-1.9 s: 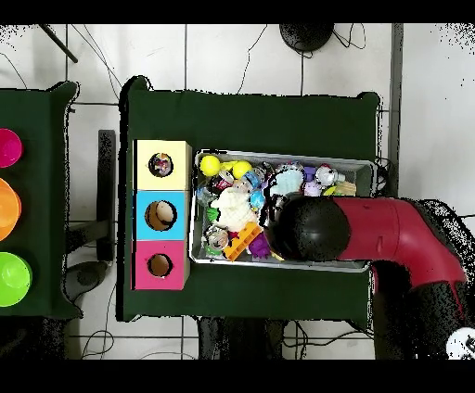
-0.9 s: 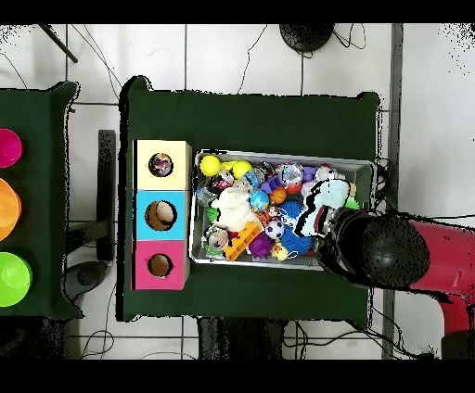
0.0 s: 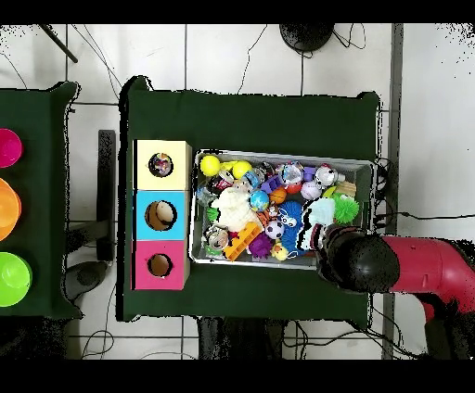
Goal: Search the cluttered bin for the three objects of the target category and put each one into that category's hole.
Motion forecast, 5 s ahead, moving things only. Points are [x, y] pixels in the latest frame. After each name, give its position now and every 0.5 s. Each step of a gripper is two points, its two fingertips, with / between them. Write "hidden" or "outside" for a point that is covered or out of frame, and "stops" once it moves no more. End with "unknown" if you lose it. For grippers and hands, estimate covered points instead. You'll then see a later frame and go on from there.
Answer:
light blue cloth: [317, 219] [312, 220] [309, 219] [307, 218] [304, 216] [301, 215] [298, 214] hidden [298, 214] stops
gripper: [330, 230]/[330, 230] [323, 231]/[323, 231] [318, 231]/[318, 231] [318, 229]/[318, 229] [314, 225]/[319, 225] [299, 222]/[316, 223] [262, 219]/[278, 217] [212, 220]/[227, 216] [210, 221]/[225, 217] [220, 218]/[235, 215] [222, 207]/[237, 205]

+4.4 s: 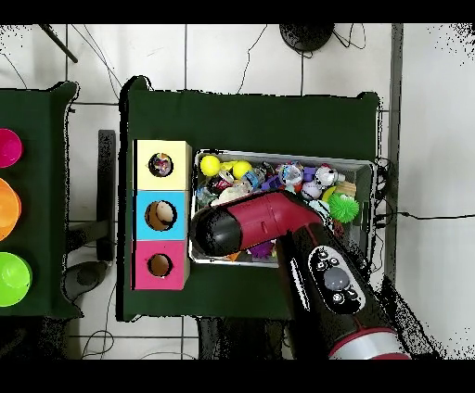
cream cloth: [235, 209] [235, 209] hidden hidden hidden hidden hidden [258, 219] [287, 217] [300, 217] [302, 217]
gripper: [219, 219]/[233, 216] [223, 210]/[237, 207] [220, 200]/[234, 197] [225, 196]/[238, 194] [235, 195]/[240, 194] [237, 194]/[238, 194] [255, 202]/[255, 202] [293, 213]/[293, 213] [317, 201]/[318, 201] [329, 199]/[329, 199] [328, 200]/[328, 200]

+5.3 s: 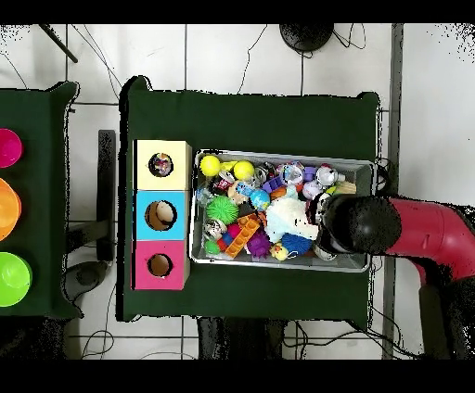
cream cloth: [301, 217] [297, 219] [295, 221] [292, 225] [297, 255] stops
gripper: [328, 211]/[328, 211] [323, 223]/[324, 223] [301, 233]/[316, 233] [280, 227]/[295, 225] [252, 214]/[268, 211] [245, 195]/[261, 193] [242, 181]/[257, 179] [244, 179]/[258, 177] [248, 179]/[262, 177] [248, 176]/[261, 174] [249, 174]/[262, 173]

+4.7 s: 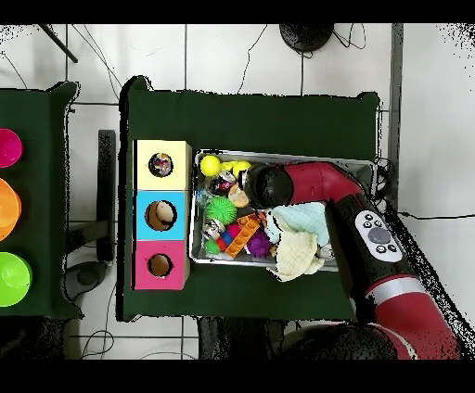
gripper: [248, 176]/[261, 174] [249, 174]/[262, 172] [250, 173]/[263, 172] [260, 175]/[273, 174] [264, 174]/[277, 174] [264, 174]/[277, 174] [264, 175]/[277, 174] [268, 175]/[281, 172] [274, 169]/[287, 166] [289, 163]/[302, 160] [302, 159]/[316, 156]

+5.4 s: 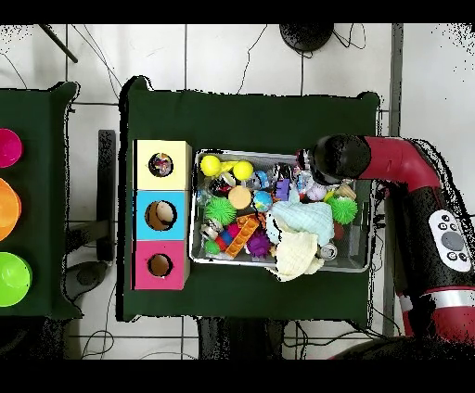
gripper: [304, 157]/[318, 155] [303, 161]/[317, 158] [303, 161]/[317, 158] [303, 162]/[317, 159] [297, 178]/[311, 174] [293, 188]/[306, 184] [290, 184]/[303, 180] [289, 184]/[302, 180] [293, 179]/[306, 175] [296, 172]/[309, 169] [297, 171]/[309, 169]

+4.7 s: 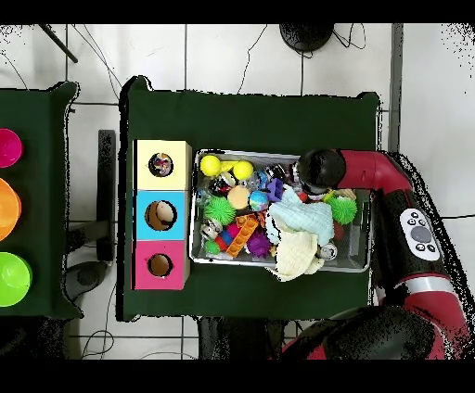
gripper: [297, 171]/[309, 168] [297, 171]/[309, 168] [304, 170]/[304, 170] [304, 171]/[304, 171] [297, 165]/[297, 165] [284, 150]/[284, 150] [268, 149]/[268, 149] [247, 170]/[247, 170] [221, 184]/[221, 184] [204, 188]/[204, 188] [194, 191]/[194, 191]

